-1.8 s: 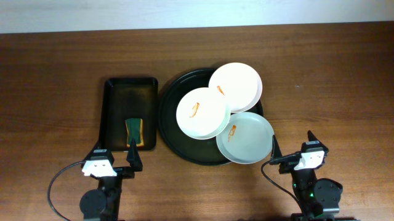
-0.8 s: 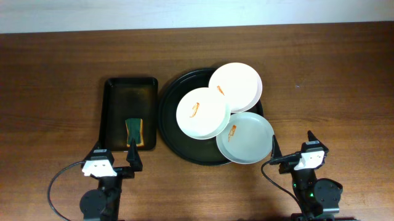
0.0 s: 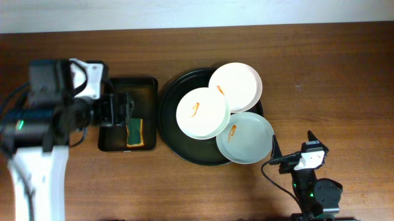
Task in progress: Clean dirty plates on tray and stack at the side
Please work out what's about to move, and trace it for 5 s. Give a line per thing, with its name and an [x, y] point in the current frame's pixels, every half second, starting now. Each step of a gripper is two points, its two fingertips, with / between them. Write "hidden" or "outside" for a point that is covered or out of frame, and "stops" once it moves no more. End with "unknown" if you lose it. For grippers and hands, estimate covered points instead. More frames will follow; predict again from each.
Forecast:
cream white plate: [203, 113] [203, 113] [203, 113] [203, 113] [203, 113] [203, 113] [202, 113] [201, 116] [209, 115] [215, 113] [200, 115]
robot's left gripper: [96, 103]/[132, 103] [113, 122]/[143, 117] [105, 121]/[138, 116] stops
robot's right gripper: [275, 136]/[307, 132] [275, 136]/[307, 132] [287, 122]/[324, 116] [251, 98]/[266, 100] [226, 101]/[239, 102] [226, 115]/[235, 116] [219, 119]/[227, 119] [224, 118]/[224, 118] [241, 114]/[241, 114] [245, 113]/[248, 113] [232, 112]/[250, 116]

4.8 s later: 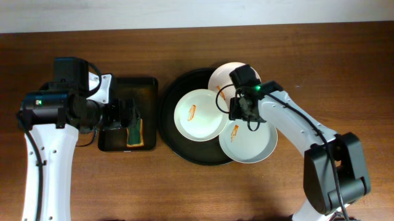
cream white plate: [201, 115] [200, 114] [200, 114] [198, 115] [197, 114] [200, 110] [206, 120] stops
robot's left gripper: [105, 121]/[138, 115] [105, 121]/[138, 115] [105, 121]/[138, 115] [105, 121]/[138, 115] [105, 121]/[138, 116] [105, 116]/[138, 111] [109, 122]/[140, 117] [119, 129]/[142, 123] [128, 142]/[142, 138] [123, 133]/[143, 128] [129, 124]/[134, 123]
robot's right gripper: [236, 114]/[255, 115] [225, 113]/[241, 116] [218, 116]/[231, 117] [218, 117]/[226, 118] [222, 116]/[223, 116] [227, 107]/[227, 107] [232, 116]/[232, 116] stops

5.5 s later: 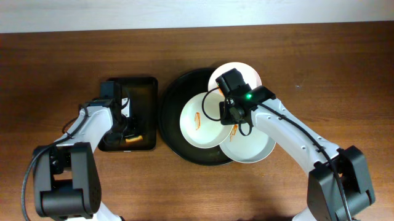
cream white plate: [207, 120] [208, 116] [210, 112] [210, 109] [209, 113] [206, 117] [205, 119] [205, 121] stops
green and yellow sponge: [133, 130] [132, 121] [131, 113] [137, 106] [170, 101] [187, 102] [194, 114] [197, 120] [197, 117] [197, 114] [197, 110]
robot's left gripper: [121, 135]/[143, 130] [132, 127]/[132, 127] [126, 111]/[126, 111] [132, 106]/[132, 106] [167, 99]/[167, 99] [188, 103]/[188, 103] [197, 119]/[197, 119] [197, 121]/[197, 121] [198, 116]/[198, 116] [198, 100]/[198, 100] [198, 110]/[198, 110]
robot's right gripper: [233, 115]/[233, 115] [232, 112]/[232, 112] [241, 98]/[241, 98] [237, 99]/[237, 99] [233, 111]/[233, 111] [232, 118]/[233, 118] [231, 117]/[231, 117] [231, 119]/[231, 119] stops

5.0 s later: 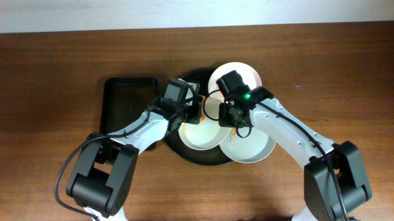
cream white plate: [204, 123] [204, 124] [203, 123] [204, 123] [204, 123] [205, 123] [205, 122] [204, 122] [204, 122] [205, 117] [209, 96]
green and yellow sponge: [197, 110] [193, 108] [194, 104] [192, 89] [193, 99] [194, 116] [195, 115] [195, 109] [192, 99] [177, 99] [140, 109]
robot's left gripper: [198, 110]/[198, 110] [195, 111]/[195, 111] [193, 103]/[193, 103] [194, 86]/[194, 86] [192, 116]/[192, 116] [194, 120]/[194, 120] [194, 113]/[194, 113] [194, 110]/[194, 110] [190, 91]/[190, 91] [180, 100]/[180, 100] [133, 110]/[133, 110]
robot's right gripper: [230, 120]/[230, 120] [230, 120]/[230, 120] [230, 119]/[230, 119] [230, 119]/[230, 119] [230, 119]/[230, 119] [230, 119]/[230, 119] [230, 119]/[230, 119] [230, 119]/[230, 119] [230, 119]/[230, 119] [227, 114]/[227, 114] [234, 86]/[235, 86]

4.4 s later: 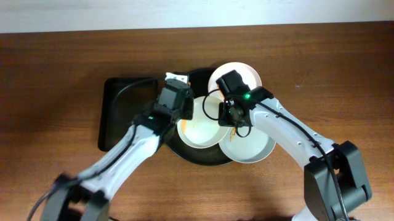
cream white plate: [204, 122] [208, 100] [206, 87] [199, 83] [192, 80] [193, 102] [194, 107] [189, 112] [187, 115] [187, 117] [191, 111]
green and yellow sponge: [184, 97] [148, 107] [140, 116] [159, 116] [182, 112] [186, 100] [169, 105] [165, 109] [163, 112] [163, 114] [157, 115]
robot's left gripper: [182, 97]/[182, 97] [139, 104]/[139, 104] [138, 119]/[138, 119] [163, 115]/[163, 115] [188, 111]/[188, 111] [188, 98]/[188, 98] [168, 107]/[168, 107] [166, 110]/[166, 110] [164, 113]/[164, 113] stops
robot's right gripper: [230, 119]/[230, 119] [230, 92]/[230, 92] [219, 81]/[219, 81] [221, 79]/[221, 79] [213, 79]/[213, 79] [210, 82]/[210, 82] [220, 98]/[234, 96] [213, 101]/[215, 101] [207, 112]/[214, 111] [208, 117]/[213, 115] [214, 94]/[214, 94]

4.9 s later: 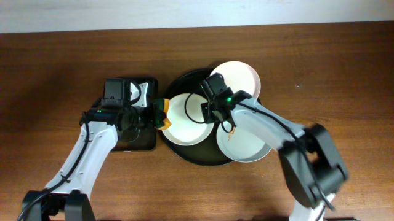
cream white plate: [188, 119] [202, 77] [204, 76] [201, 77] [199, 78] [267, 82] [314, 86] [309, 87] stops
green and yellow sponge: [163, 114] [135, 119] [134, 121] [134, 121] [134, 121] [134, 121] [130, 120] [122, 120] [126, 121] stops
robot's left gripper: [163, 115]/[163, 115] [135, 120]/[135, 120] [133, 122]/[133, 122] [133, 122]/[133, 122] [133, 122]/[133, 122] [133, 122]/[133, 122] [133, 121]/[133, 121] [120, 120]/[120, 120] [126, 121]/[126, 121] stops
robot's right gripper: [212, 110]/[212, 110] [227, 79]/[227, 79] [223, 77]/[223, 77] [218, 77]/[218, 77] [212, 78]/[212, 78] [322, 66]/[322, 66] [330, 92]/[349, 104] [272, 123]/[293, 130] [256, 146]/[269, 151] [258, 140]/[272, 145] [262, 146]/[267, 150]

